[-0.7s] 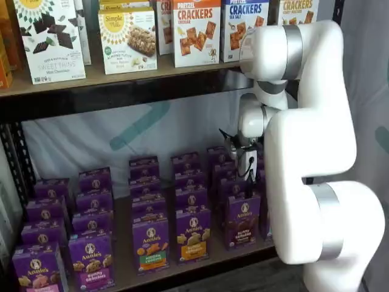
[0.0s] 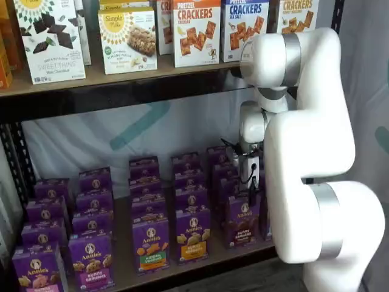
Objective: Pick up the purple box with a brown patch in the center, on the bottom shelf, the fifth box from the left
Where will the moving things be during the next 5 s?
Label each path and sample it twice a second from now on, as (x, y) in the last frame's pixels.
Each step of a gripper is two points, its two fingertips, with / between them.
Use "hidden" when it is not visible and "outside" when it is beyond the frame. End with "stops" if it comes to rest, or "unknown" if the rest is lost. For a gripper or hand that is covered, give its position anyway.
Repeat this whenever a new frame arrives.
white gripper with black fingers: (252, 206)/(247, 193) (252, 206)/(247, 194) (252, 207)/(246, 195) (251, 210)/(245, 198) (249, 213)/(244, 200) (248, 216)/(243, 203) (247, 217)/(243, 205) (246, 217)/(243, 206) stops

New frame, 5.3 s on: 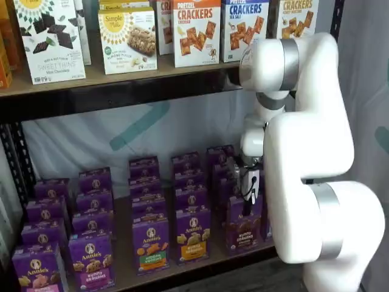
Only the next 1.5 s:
purple box with brown patch: (244, 224) (242, 231) (240, 240) (241, 245)
white gripper with black fingers: (246, 216)/(244, 210) (244, 224)/(242, 217) (243, 233)/(241, 226) (244, 237)/(241, 230)

